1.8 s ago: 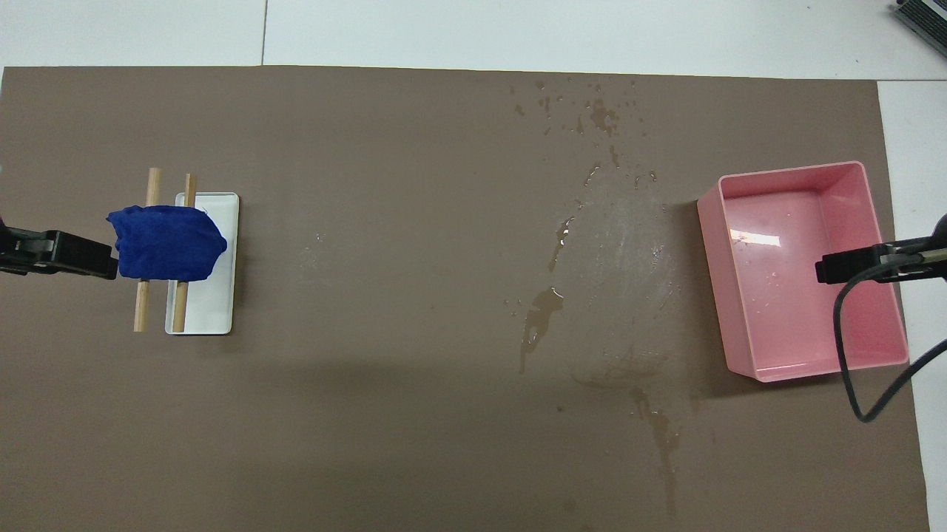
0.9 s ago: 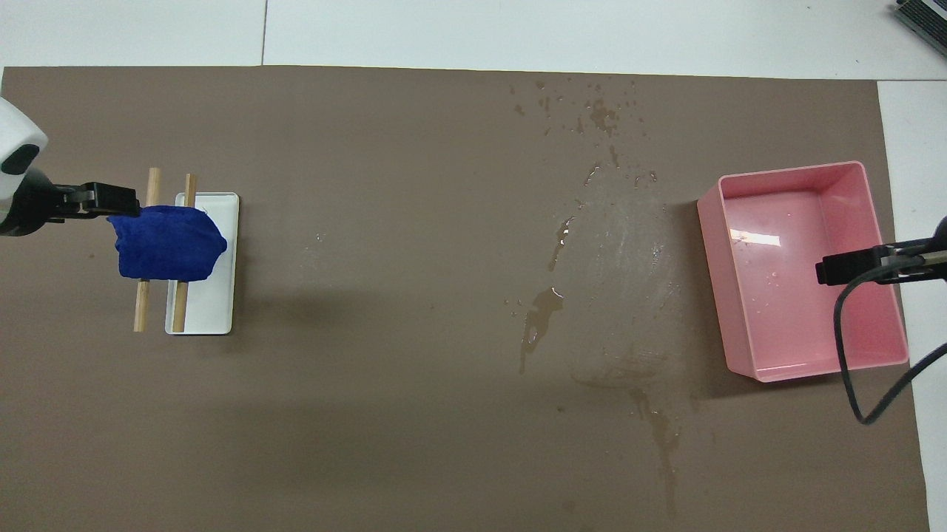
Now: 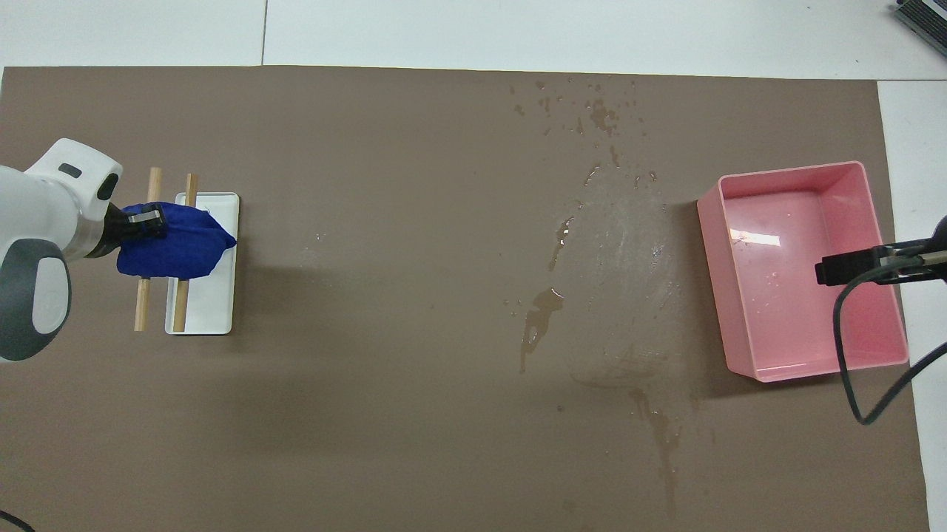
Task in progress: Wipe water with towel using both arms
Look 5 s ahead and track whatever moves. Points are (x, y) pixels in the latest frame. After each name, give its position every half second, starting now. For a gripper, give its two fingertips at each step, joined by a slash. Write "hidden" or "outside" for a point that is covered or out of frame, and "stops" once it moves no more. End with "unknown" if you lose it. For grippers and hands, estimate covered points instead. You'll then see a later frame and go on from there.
blue towel: (175, 241) (208, 225) (297, 226) (416, 231) (459, 227) (498, 256) (511, 268) (513, 288) (518, 333) (547, 351) (557, 326)
robot's left gripper: (158, 228)/(126, 238) (155, 213)/(142, 218) (287, 213)/(278, 224) (402, 213)/(401, 228) (450, 211)/(451, 227) (497, 243)/(498, 260) (506, 254)/(508, 271) (507, 266)/(508, 283) (480, 230)/(480, 293) (322, 144)/(308, 218) (234, 161)/(171, 190)
robot's right gripper: (908, 265)/(824, 273) (907, 266)/(823, 273) (833, 281)/(764, 251) (645, 296)/(612, 229) (567, 286)/(563, 210) (501, 289)/(498, 217) (495, 267)/(492, 234) (494, 272)/(492, 266) (522, 323)/(518, 319) (547, 344)/(541, 344) (561, 320)/(556, 320)

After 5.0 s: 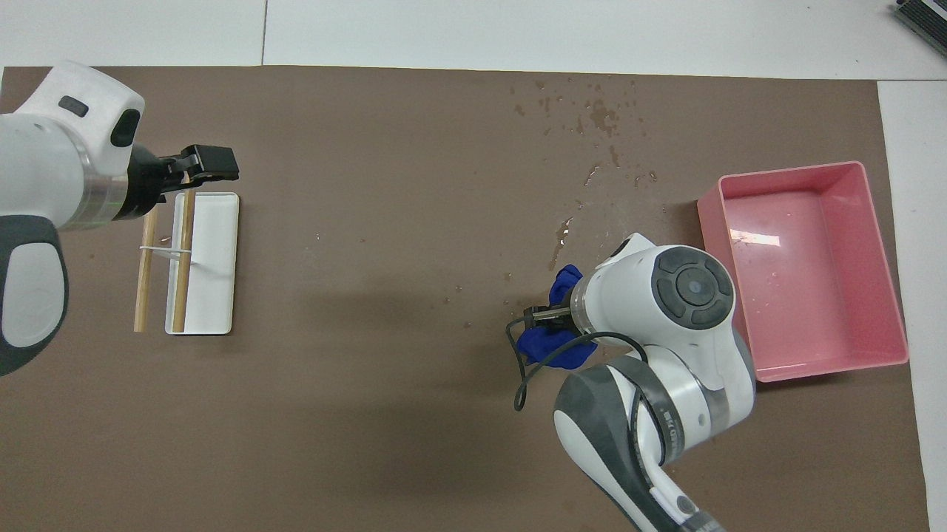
blue towel: (558, 324) (551, 310) (558, 291) (565, 269) (563, 259) (544, 277) (519, 312) (517, 330) (550, 306) (578, 253) (573, 228)
robot's left gripper: (228, 168)/(161, 191) (164, 245)/(79, 241) (148, 252)/(62, 247) stops
robot's right gripper: (561, 316)/(556, 316) (554, 291)/(549, 291) (559, 264)/(556, 264) (589, 212)/(588, 212) (552, 234)/(551, 234) (529, 260)/(529, 260) (507, 305)/(507, 305) (499, 321)/(498, 321) (572, 266)/(572, 266) (596, 198)/(596, 198) (561, 188)/(560, 188)

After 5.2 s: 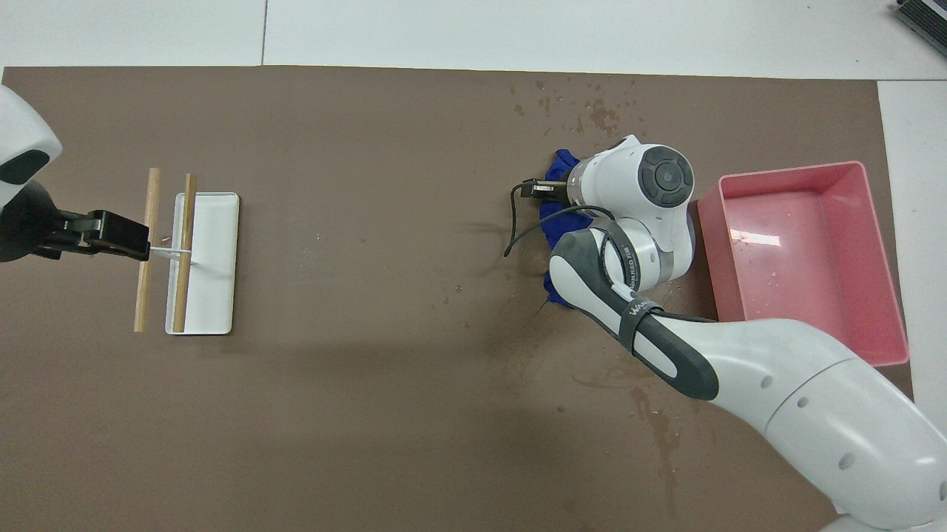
blue towel: (567, 225) (539, 238) (511, 283) (493, 305) (513, 304) (597, 286) (728, 291) (829, 274) (811, 271) (771, 269) (768, 269)
robot's right gripper: (546, 195)/(546, 195) (520, 227)/(519, 227) (495, 274)/(495, 274) (482, 296)/(481, 295) (515, 289)/(515, 289) (610, 264)/(610, 264) (723, 274)/(722, 274) (857, 264)/(857, 264) (824, 255)/(812, 257) (878, 231)/(818, 244) (878, 212)/(808, 224)

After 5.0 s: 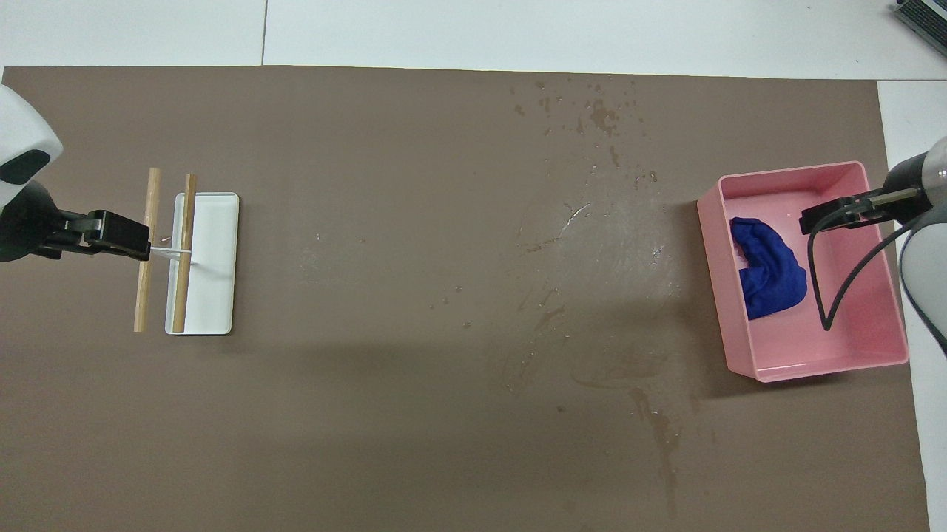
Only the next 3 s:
robot's right gripper: (876, 214)/(804, 226) (853, 273)/(771, 278) (840, 237)/(761, 241) (817, 242)/(740, 247) (819, 246)/(742, 250) (824, 250)/(747, 253) (826, 240)/(749, 243)

